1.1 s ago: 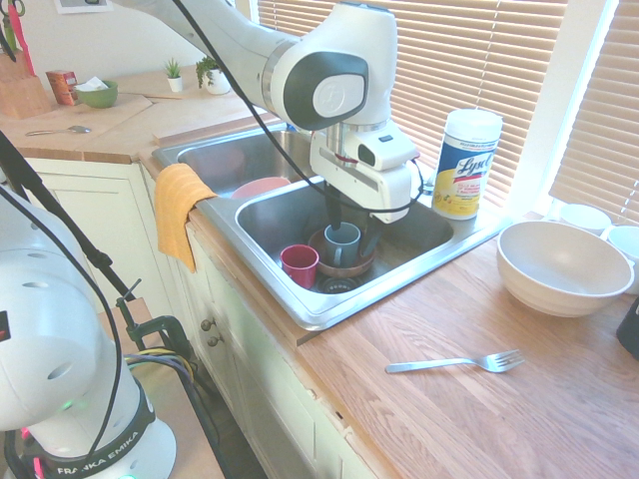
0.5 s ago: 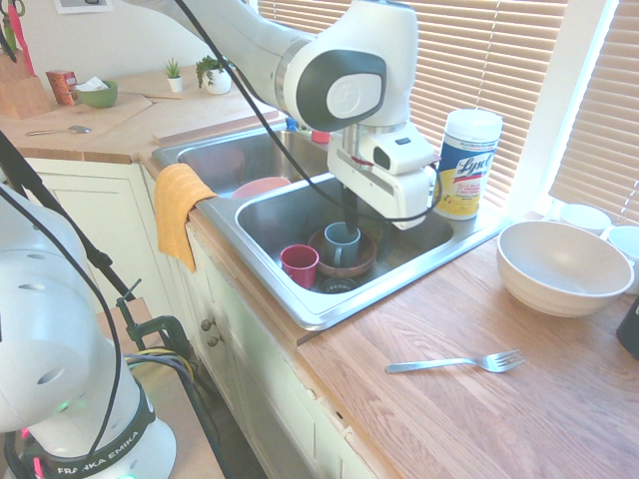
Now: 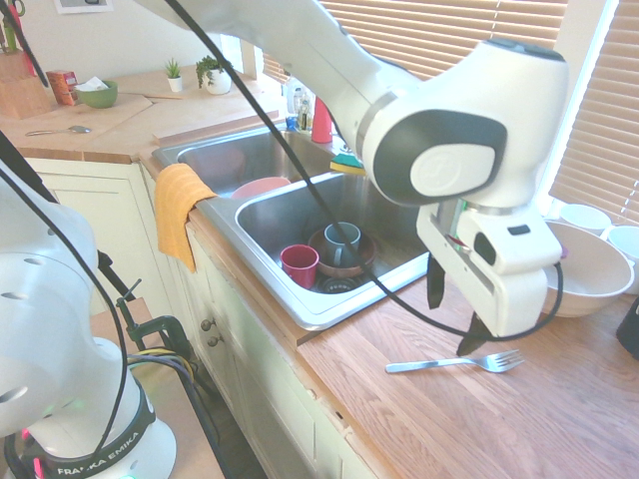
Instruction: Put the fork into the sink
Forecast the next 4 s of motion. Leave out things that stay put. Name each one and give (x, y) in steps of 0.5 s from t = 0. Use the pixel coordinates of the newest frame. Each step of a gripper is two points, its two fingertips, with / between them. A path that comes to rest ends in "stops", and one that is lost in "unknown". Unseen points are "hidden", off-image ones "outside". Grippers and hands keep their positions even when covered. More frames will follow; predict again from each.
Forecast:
silver fork: (455, 363) (455, 363) (455, 362) (453, 361) (452, 359) (468, 345) (447, 253) (392, 239) (353, 251)
gripper: (462, 343)/(433, 300) (470, 385)/(442, 338) (470, 382)/(443, 335) (466, 368)/(446, 338) (460, 361)/(452, 349) (470, 345)/(469, 344) (470, 237)/(470, 237) (373, 213)/(373, 213) (361, 260)/(361, 260)

